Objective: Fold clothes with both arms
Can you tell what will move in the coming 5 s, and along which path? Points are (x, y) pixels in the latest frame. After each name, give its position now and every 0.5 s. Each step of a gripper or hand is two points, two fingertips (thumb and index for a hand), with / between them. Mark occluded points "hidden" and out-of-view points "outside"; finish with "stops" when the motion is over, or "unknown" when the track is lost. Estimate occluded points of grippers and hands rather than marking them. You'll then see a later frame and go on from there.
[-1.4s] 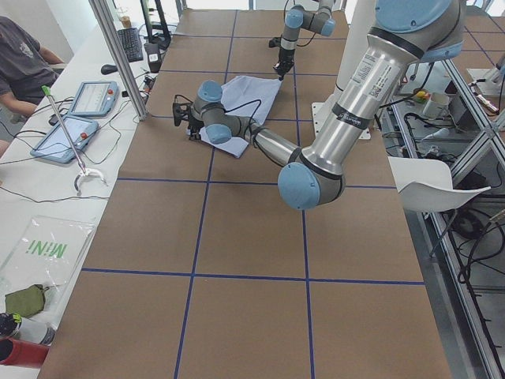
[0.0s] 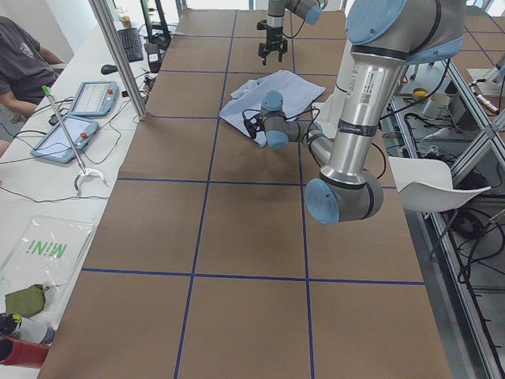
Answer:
light blue shirt: (271, 104) (271, 104) (271, 104) (268, 105) (263, 107) (254, 111) (246, 116) (238, 120) stops
robot's left gripper: (268, 142)/(261, 130) (269, 143)/(263, 134) (268, 143)/(263, 135) (263, 141)/(262, 140) (242, 140)/(242, 140) (196, 135)/(196, 135) (187, 133)/(186, 124) (202, 134)/(200, 117) stops
robot's right gripper: (266, 66)/(280, 62) (261, 67)/(276, 64) (261, 68)/(275, 65) (260, 69)/(275, 65) (260, 68)/(275, 65) (259, 68)/(274, 65) (255, 70)/(269, 67) (268, 87)/(281, 84) (276, 98)/(289, 97) (281, 102)/(294, 100) (282, 104)/(294, 101)

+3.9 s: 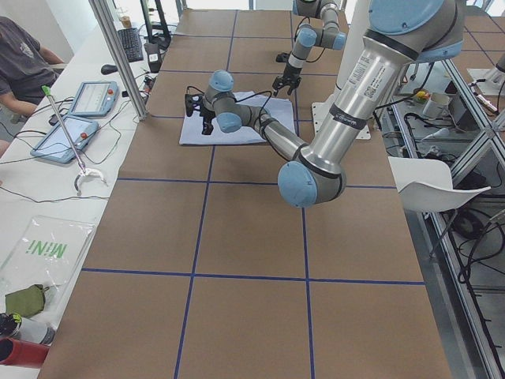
robot's left gripper: (204, 134)/(202, 117) (204, 133)/(202, 117) (205, 132)/(202, 115) (205, 131)/(202, 114) (205, 129)/(203, 113) (206, 128)/(204, 111) (207, 128)/(204, 111) (219, 125)/(215, 108) (264, 128)/(256, 111) (294, 135)/(284, 122) (303, 138)/(294, 126)
robot's right gripper: (275, 96)/(288, 95) (280, 102)/(293, 100) (282, 103)/(294, 101) (281, 104)/(291, 102) (281, 104)/(290, 102) (284, 102)/(288, 102) (286, 102)/(286, 102) (288, 97)/(289, 97) (296, 94)/(296, 94) stops

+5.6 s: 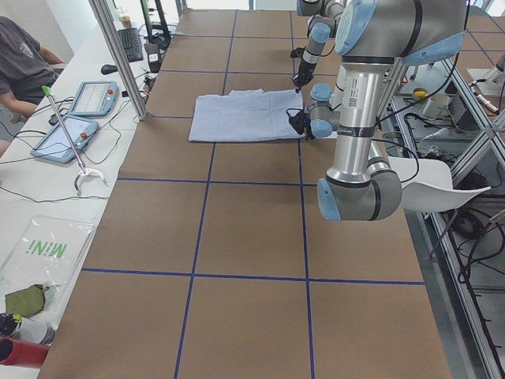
light blue shirt: (246, 117) (246, 117) (245, 115) (243, 116) (238, 118) (233, 119) (229, 120) stops
robot's left gripper: (307, 139)/(300, 131) (304, 134)/(303, 134) (306, 114)/(306, 114) (291, 94)/(291, 94) (258, 96)/(258, 96) (232, 106)/(232, 106) (211, 118)/(211, 118) (202, 129)/(201, 129) (196, 137)/(193, 128) (190, 141)/(187, 123) (188, 161)/(194, 142)
robot's right gripper: (297, 92)/(298, 92) (297, 92)/(297, 92) (298, 86)/(298, 86) (286, 72)/(287, 72) (264, 67)/(264, 67) (239, 72)/(239, 73) (216, 83)/(217, 83) (208, 91)/(209, 91) (196, 90)/(207, 88) (191, 73)/(205, 70) (201, 44)/(211, 38)

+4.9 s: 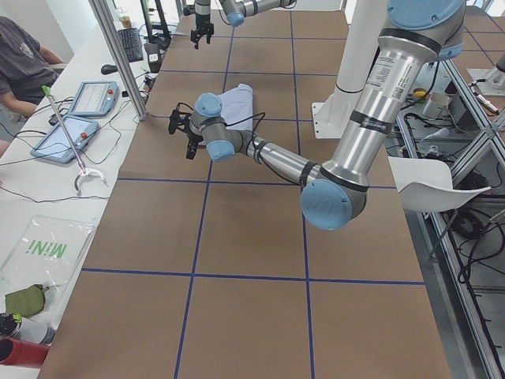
seated person's hand: (36, 109)/(34, 116) (36, 109)/(34, 116) (36, 109)/(34, 116) (36, 109)/(34, 116) (36, 109)/(34, 116) (36, 109)/(34, 116) (36, 109)/(34, 116) (36, 109)/(34, 116) (36, 109)/(34, 116) (37, 108)/(34, 115) (44, 88)/(46, 95)
robot's left gripper: (188, 157)/(193, 138) (180, 190)/(195, 172) (186, 219)/(203, 199) (192, 232)/(208, 210) (195, 246)/(209, 222) (207, 251)/(218, 225) (221, 252)/(231, 227) (223, 260)/(233, 233) (227, 269)/(235, 242) stops
robot's right gripper: (198, 49)/(209, 44) (218, 23)/(223, 15) (242, 7)/outside (262, 7)/(263, 0) (264, 11)/(264, 4) (255, 9)/(256, 3) (254, 11)/(255, 5) stops

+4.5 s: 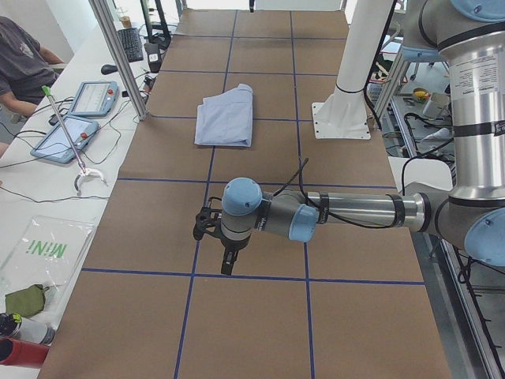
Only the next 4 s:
seated person's hand: (36, 109)/(34, 116) (44, 89)/(46, 95) (52, 69)/(58, 75) (10, 24)/(13, 21) (1, 17)/(3, 13) stops
robot's left gripper: (228, 269)/(236, 242) (226, 267)/(233, 240) (224, 265)/(230, 238) (221, 261)/(228, 234) (220, 259)/(227, 232) (220, 259)/(227, 232) (220, 258)/(227, 231) (219, 257)/(226, 231) (218, 253)/(226, 226)

